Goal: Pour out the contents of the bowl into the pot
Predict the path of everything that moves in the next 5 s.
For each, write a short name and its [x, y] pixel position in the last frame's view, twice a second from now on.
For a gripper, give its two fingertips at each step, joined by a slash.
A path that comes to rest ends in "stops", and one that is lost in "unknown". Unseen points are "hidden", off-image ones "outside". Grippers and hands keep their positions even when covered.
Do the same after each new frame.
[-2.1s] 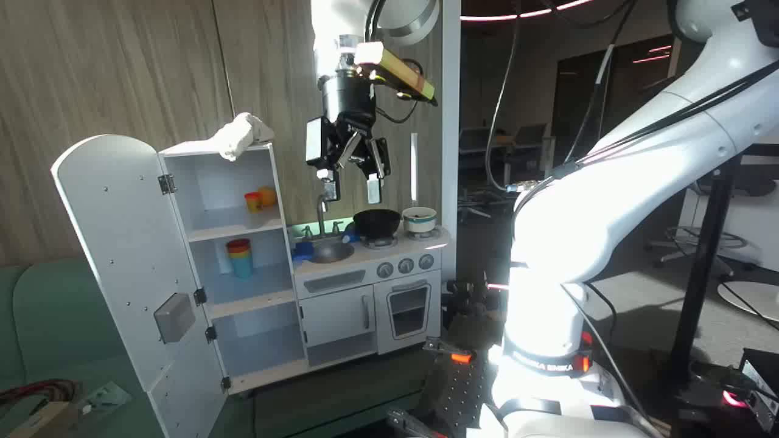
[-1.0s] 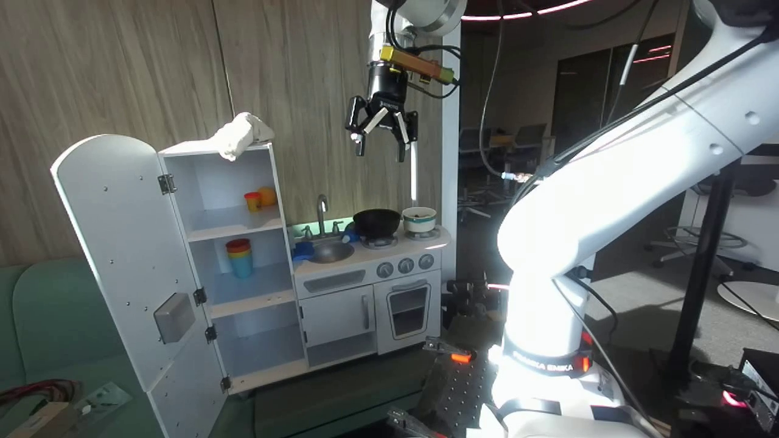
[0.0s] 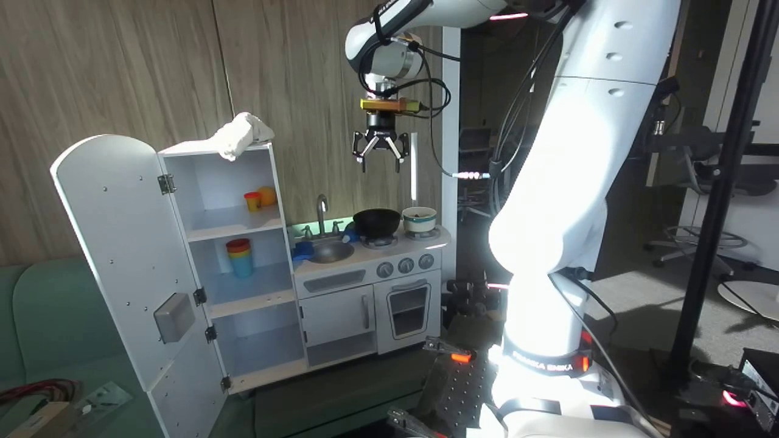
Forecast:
white bowl with teal rim: [420, 219] [420, 219] [420, 219] [420, 219] [420, 219] [420, 219] [420, 219] [421, 218] [426, 211] [430, 205] [427, 195]
small colourful toy pieces: [420, 218] [420, 218] [420, 218] [420, 218] [420, 218] [420, 218] [420, 218] [421, 217] [425, 210] [430, 204] [425, 195]
gripper: [398, 173]/[366, 173] [419, 195]/[389, 195] [418, 196]/[388, 195] [417, 193]/[392, 189] [436, 205]/[416, 200] [438, 214]/[422, 209] [435, 219]/[421, 214] [435, 225]/[422, 219] [433, 232]/[428, 229] [440, 220]/[439, 219] [446, 199]/[446, 198]

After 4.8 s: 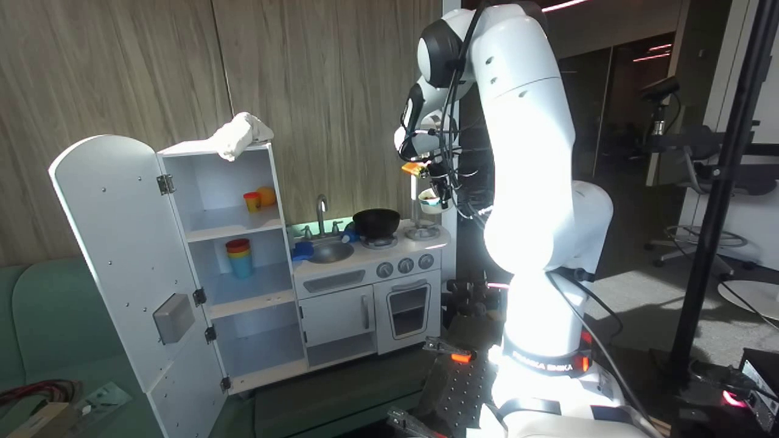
white bowl with teal rim: [433, 201] [418, 186] [402, 170] [391, 172] [389, 182] [390, 188] stops
small colourful toy pieces: [432, 201] [414, 186] [397, 172] [386, 175] [383, 185] [382, 192] hidden hidden hidden hidden hidden
gripper: [446, 208]/[446, 208] [438, 184]/[437, 183] [418, 174]/[417, 173] [407, 175]/[406, 175] [404, 183]/[404, 183] [403, 187]/[402, 187] [403, 184]/[403, 184] [404, 173]/[404, 174] stops

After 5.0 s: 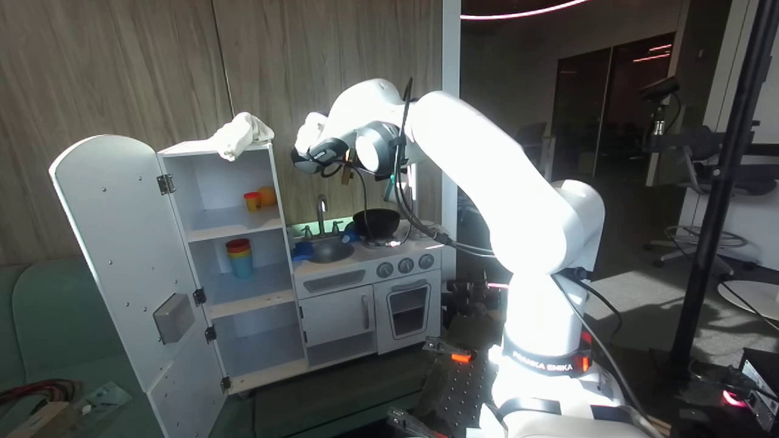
white bowl with teal rim: [394, 187] hidden hidden hidden hidden hidden hidden hidden hidden [388, 147] [389, 156]
gripper: [408, 171]/[407, 172] [410, 173]/[410, 174] [409, 165]/[408, 166] [406, 158]/[406, 159] [396, 164]/[396, 165] [388, 165]/[387, 166] [386, 166]/[385, 167] [387, 160]/[386, 161] [404, 144]/[403, 145] [409, 138]/[408, 138] [409, 154]/[408, 154]

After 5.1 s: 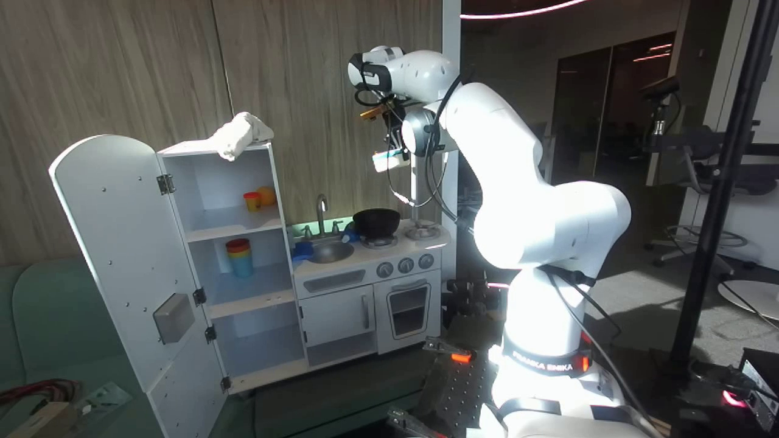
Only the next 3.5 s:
white bowl with teal rim: [389, 159] [394, 169] [399, 180] [403, 196] [408, 212] [408, 218] stops
gripper: [408, 160]/[407, 161] [409, 180]/[408, 180] [411, 185]/[411, 185] [414, 195]/[413, 195] [415, 214]/[415, 214] [413, 220]/[412, 220] [418, 226]/[415, 228] [415, 221]/[411, 218]

